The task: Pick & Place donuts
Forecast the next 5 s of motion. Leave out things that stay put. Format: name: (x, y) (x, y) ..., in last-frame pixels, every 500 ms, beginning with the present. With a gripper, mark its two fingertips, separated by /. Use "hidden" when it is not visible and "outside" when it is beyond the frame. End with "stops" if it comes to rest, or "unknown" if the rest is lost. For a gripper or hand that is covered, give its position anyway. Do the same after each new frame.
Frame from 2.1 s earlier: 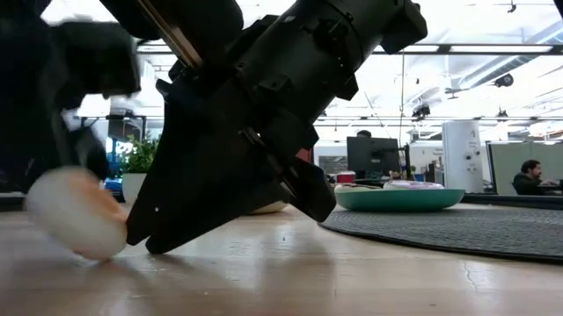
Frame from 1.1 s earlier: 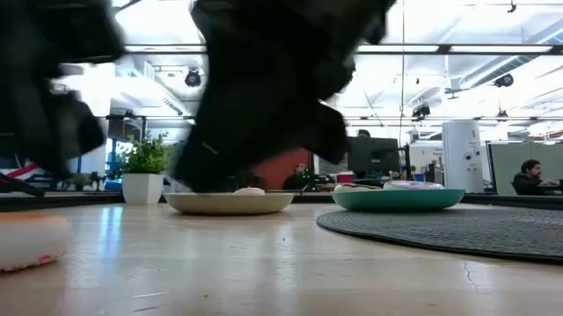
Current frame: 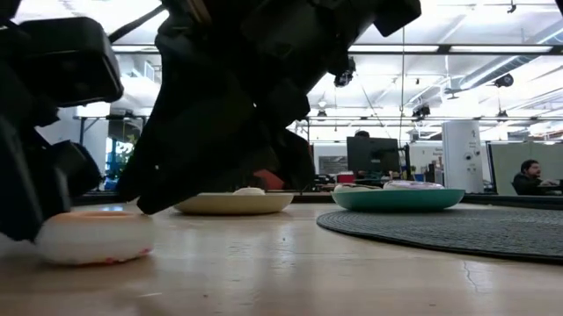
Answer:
white donut with sprinkles: (95, 237) (154, 221) (207, 228) (235, 222) (249, 230) (241, 216) (226, 195) (211, 174) (227, 175) hidden hidden
robot's left gripper: (58, 247)/(33, 235) (139, 202)/(130, 182) (194, 194)/(191, 171) (198, 204)/(193, 187) (182, 142)/(175, 125) (118, 124)/(108, 107) (102, 96)/(92, 76) (99, 68)/(90, 47) (112, 54)/(105, 34) (113, 56)/(106, 37) (115, 59)/(109, 41)
robot's right gripper: (124, 196)/(138, 205) (171, 253)/(184, 257) (251, 273)/(259, 272) (287, 221)/(297, 224) (288, 168)/(312, 183) (250, 199)/(279, 209) (243, 243)/(267, 245) (211, 172)/(212, 173) (235, 164)/(236, 164) (231, 181)/(240, 181) (243, 173)/(258, 173)

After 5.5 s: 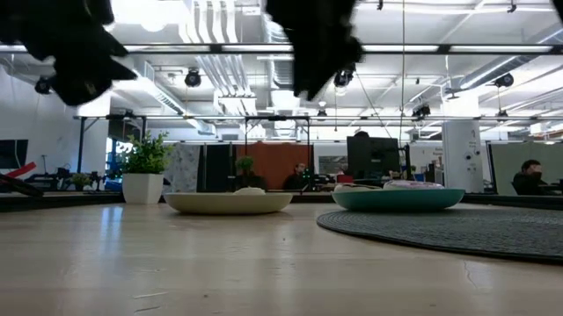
robot's left gripper: (129, 66)/(124, 48) (168, 63)/(167, 47) (136, 50)/(131, 34) (130, 68)/(127, 54) (132, 85)/(130, 71) (124, 92)/(119, 77) (129, 93)/(123, 78) (141, 88)/(132, 85) (145, 91)/(139, 86) stops
robot's right gripper: (292, 94)/(303, 97) (350, 36)/(357, 48) (401, 80)/(405, 88) (407, 61)/(409, 72) (424, 32)/(416, 46) (427, 87)/(421, 99) (427, 87)/(421, 99) (427, 87)/(421, 99) (427, 87)/(421, 99) (427, 87)/(421, 99) (437, 50)/(427, 60)

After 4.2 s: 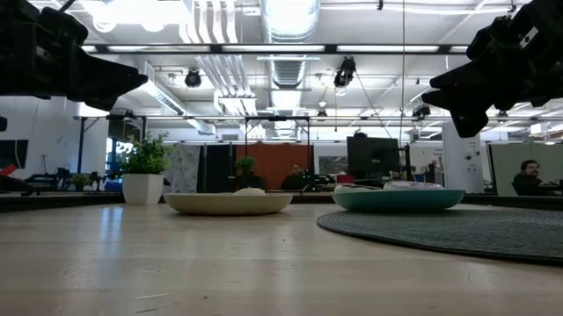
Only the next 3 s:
robot's right gripper: (427, 87)/(421, 99) (425, 82)/(419, 95) (454, 39)/(439, 49) (459, 67)/(446, 75) (464, 68)/(450, 76) stops

